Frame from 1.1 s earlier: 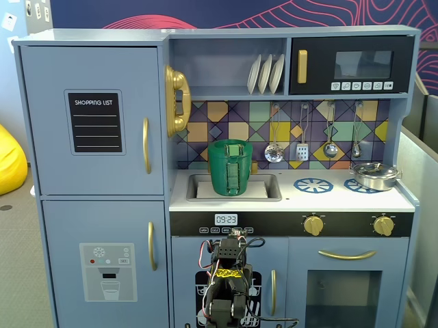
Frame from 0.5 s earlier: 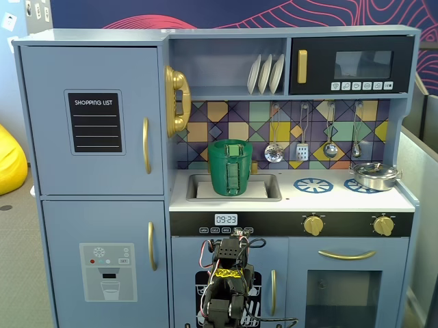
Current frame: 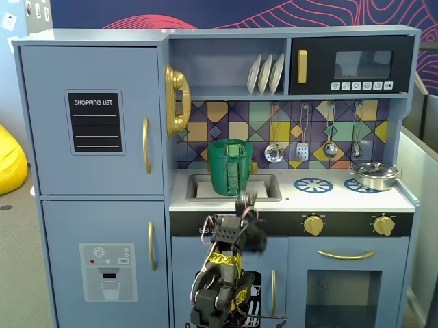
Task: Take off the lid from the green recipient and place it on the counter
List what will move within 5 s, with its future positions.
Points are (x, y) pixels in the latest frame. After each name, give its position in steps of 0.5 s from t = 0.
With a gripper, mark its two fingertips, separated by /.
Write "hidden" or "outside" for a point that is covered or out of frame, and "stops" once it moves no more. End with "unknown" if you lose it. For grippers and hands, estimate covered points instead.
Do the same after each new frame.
green lid: (230, 148) (230, 148) (230, 148) (230, 148) (230, 148) (230, 148) (230, 148) (231, 148) (261, 155) (292, 162) (317, 170)
robot gripper: (247, 228)/(252, 228) (236, 175)/(243, 176) (222, 162)/(242, 163) (214, 154)/(242, 155) (214, 151)/(242, 153) (214, 149)/(242, 150) (220, 149)/(241, 150) (227, 148)/(240, 149) (254, 155)/(268, 157) (282, 161)/(296, 164) (305, 169)/(319, 172)

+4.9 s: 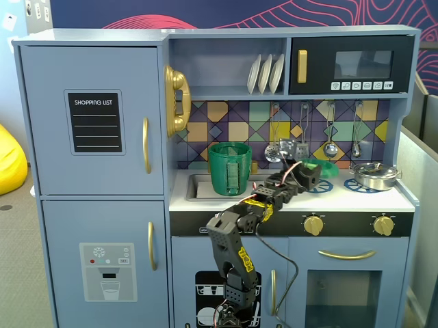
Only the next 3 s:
green lid: (317, 168) (317, 180) (318, 187) stops
robot gripper: (305, 167)/(318, 170) (305, 177)/(322, 179) (292, 183)/(311, 186) (255, 196)/(268, 200) (240, 227)/(245, 228) (238, 247)/(242, 247) (236, 266)/(240, 266)

